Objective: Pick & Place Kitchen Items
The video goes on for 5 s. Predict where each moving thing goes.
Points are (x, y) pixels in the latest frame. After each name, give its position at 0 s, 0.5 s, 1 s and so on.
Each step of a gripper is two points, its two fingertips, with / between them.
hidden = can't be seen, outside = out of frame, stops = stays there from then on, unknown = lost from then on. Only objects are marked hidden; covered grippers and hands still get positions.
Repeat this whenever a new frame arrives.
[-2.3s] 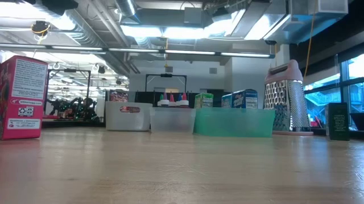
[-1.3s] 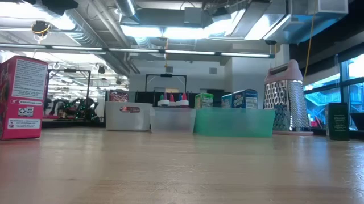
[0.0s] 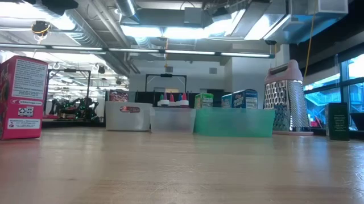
yellow box: hidden hidden hidden hidden (348, 51) (315, 50) (260, 48) (205, 45) (217, 60) (225, 73) (221, 82)
robot's right gripper: outside outside outside outside outside (257, 33)/(267, 36) (209, 33)/(216, 35) (205, 38)/(210, 40) (214, 49)/(219, 50) (224, 68)/(229, 67) (220, 73)/(225, 73)

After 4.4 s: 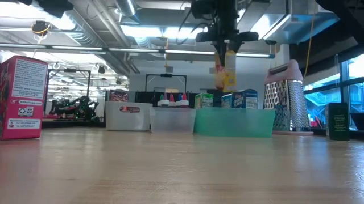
yellow box: (226, 71) (222, 80) (218, 89) (218, 96) (217, 98) (220, 111) stops
robot's right gripper: (223, 66)/(228, 66) (221, 70)/(226, 69) (215, 85)/(220, 84) (214, 91)/(219, 91) (213, 93)/(218, 93) (211, 94)/(222, 93) (210, 86)/(221, 86) (205, 38)/(217, 42) (203, 21)/(216, 28) outside/(221, 5) outside

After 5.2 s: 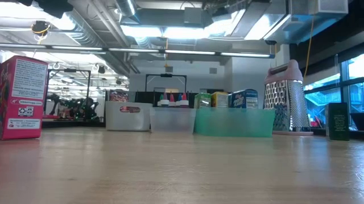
robot's left gripper: (72, 9)/outside (73, 9)/outside outside (74, 5)/outside (75, 5)/outside (77, 9)/(61, 1) (75, 12)/(60, 3) (75, 12)/(60, 4) (75, 14)/(59, 5) (74, 14)/(59, 5) (72, 13)/(56, 4)
robot's right gripper: outside outside outside (304, 13)/(312, 17) (290, 15)/(297, 19) (285, 15)/(300, 23) (314, 53)/(347, 53) (301, 56)/(330, 59) (317, 61)/(351, 58) (326, 84)/(363, 78) (312, 104)/(346, 100)

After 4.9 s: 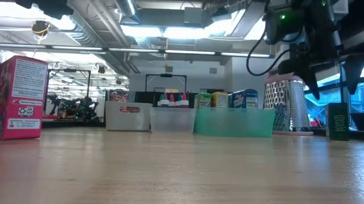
dark green box: (337, 121) (337, 121) (336, 121) (338, 121) (328, 90) (261, 39) (224, 44) (213, 37) (211, 44) (212, 48) (212, 53)
robot's left gripper: (73, 13)/(56, 4) (72, 13)/(54, 3) (72, 13)/(54, 4) (72, 13)/(54, 3) (73, 17)/(56, 8) outside (167, 20)/(155, 3) (201, 35)/(193, 20) (211, 39)/(203, 22) (219, 44)/(216, 30) (217, 47)/(216, 40)
robot's right gripper: (317, 101)/(352, 95) (316, 117)/(350, 114) (322, 120)/(345, 118) (332, 120)/(347, 119) (322, 93)/(336, 91) (260, 33)/(267, 42) (226, 42)/(229, 49) (219, 35)/(219, 42) (217, 45)/(217, 49) (219, 47)/(218, 52) (218, 51)/(217, 55)

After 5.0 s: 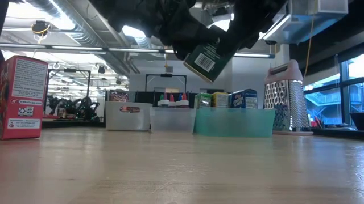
dark green box: (212, 53) (212, 53) (192, 32) (167, 47) (145, 70) (144, 89) (137, 92) (140, 98) (140, 105) (140, 106) (140, 109)
robot's left gripper: (217, 47)/(216, 40) (217, 46)/(216, 39) (197, 29)/(197, 25) (158, 45)/(159, 42) (146, 63)/(149, 62) (145, 80)/(149, 80) (137, 86)/(141, 86) (141, 93)/(144, 92) (141, 99)/(144, 99) stops
robot's right gripper: (218, 51)/(217, 55) (241, 48)/(237, 57) (267, 47)/(263, 51) (270, 40)/(263, 43) (268, 39)/(262, 43) stops

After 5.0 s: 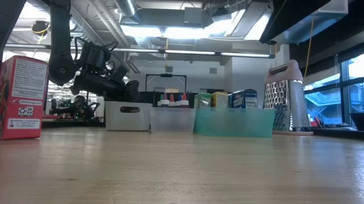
robot's left gripper: (140, 99)/(146, 99) (139, 102)/(146, 101) (139, 102)/(145, 102) (139, 104)/(144, 104) (141, 104)/(143, 103) (140, 96)/(142, 96) (143, 82)/(148, 80) (142, 92)/(148, 90) (140, 103)/(147, 101) stops

